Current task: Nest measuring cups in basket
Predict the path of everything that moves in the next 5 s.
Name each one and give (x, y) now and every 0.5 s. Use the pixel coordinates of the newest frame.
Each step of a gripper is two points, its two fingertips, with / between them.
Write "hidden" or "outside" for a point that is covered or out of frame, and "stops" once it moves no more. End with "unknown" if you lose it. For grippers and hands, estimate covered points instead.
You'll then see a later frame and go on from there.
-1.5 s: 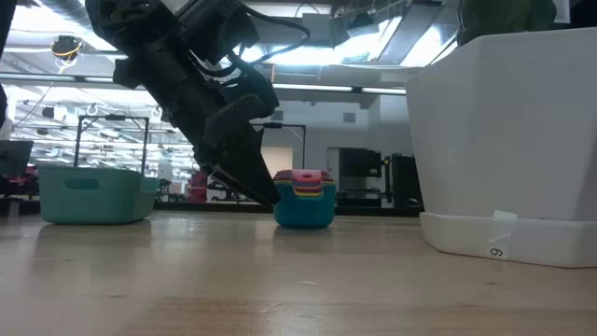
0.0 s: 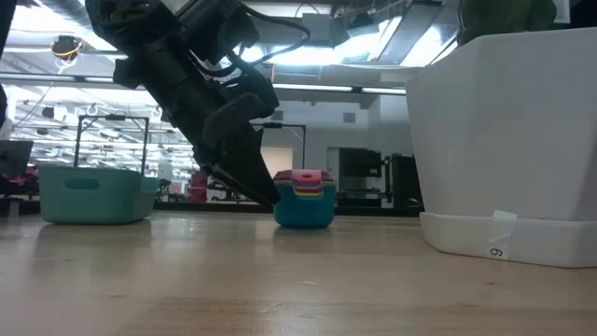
robot's right gripper: outside outside outside outside outside outside outside outside (585, 217)/(581, 210) (551, 178)/(543, 177) (516, 151)/(510, 155)

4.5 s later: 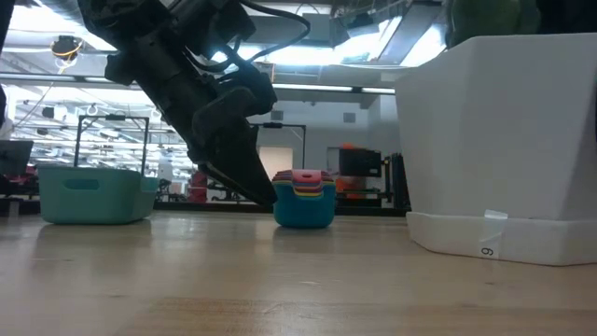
robot's right gripper: (551, 178)/(543, 177) (516, 151)/(510, 155) (502, 160)/(491, 169) (497, 188)/(481, 197) (508, 217)/(491, 225) (498, 221)/(481, 228) (502, 224)/(483, 231) (515, 232)/(497, 241) (510, 236)/(501, 240) (509, 233)/(504, 236) (453, 201)/(449, 202)

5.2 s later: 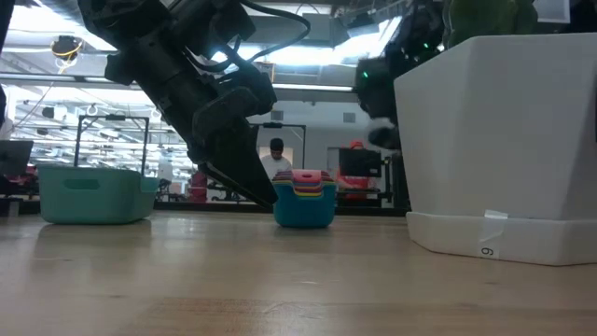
robot's right gripper: (420, 182)/(417, 183) (380, 147)/(378, 148) (371, 145)/(369, 146) (366, 145)/(359, 145) (363, 153)/(354, 156) (369, 201)/(360, 206) (378, 211)/(370, 218) (381, 210)/(373, 218) (383, 217)/(376, 225) (383, 221)/(379, 225) (394, 216)/(391, 221)

